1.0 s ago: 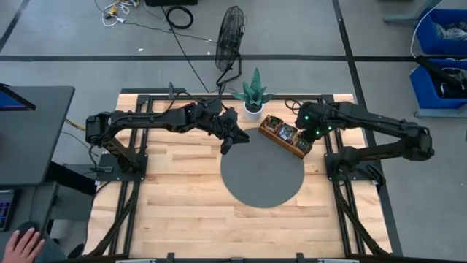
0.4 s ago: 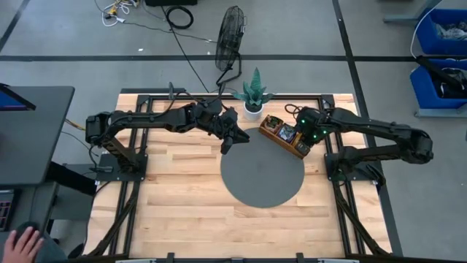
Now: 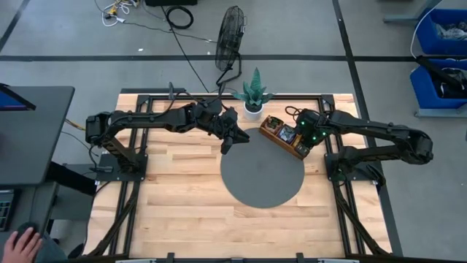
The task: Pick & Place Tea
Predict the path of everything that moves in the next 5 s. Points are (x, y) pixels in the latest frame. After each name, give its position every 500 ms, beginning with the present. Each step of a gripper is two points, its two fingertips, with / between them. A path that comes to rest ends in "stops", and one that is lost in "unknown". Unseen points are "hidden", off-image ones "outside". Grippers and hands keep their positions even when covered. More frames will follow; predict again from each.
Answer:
robot's left gripper: (249, 138)/(249, 141) (249, 138)/(249, 141) (249, 137)/(249, 140) (251, 128)/(251, 129) (241, 129)/(240, 129) (197, 125)/(197, 125) (177, 133)/(177, 133) (173, 137)/(173, 137) (180, 145)/(180, 145) (183, 150)/(183, 150) (183, 149)/(183, 149)
robot's right gripper: (302, 145)/(302, 145) (300, 145)/(301, 144) (302, 143)/(305, 140) (280, 138)/(280, 138) (281, 145)/(281, 145) (275, 143)/(275, 143) (273, 145)/(273, 144) (272, 146)/(273, 145) (276, 145)/(276, 145) (277, 145)/(277, 145) (280, 144)/(280, 144)

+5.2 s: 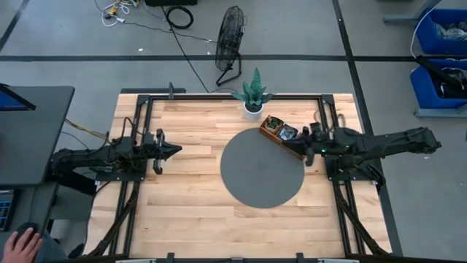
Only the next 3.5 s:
robot's right gripper: (281, 143)/(281, 142) (306, 132)/(306, 132) (306, 132)/(306, 132) (302, 139)/(302, 139) (295, 148)/(295, 148) (292, 155)/(292, 155) (292, 155)/(292, 155) unknown

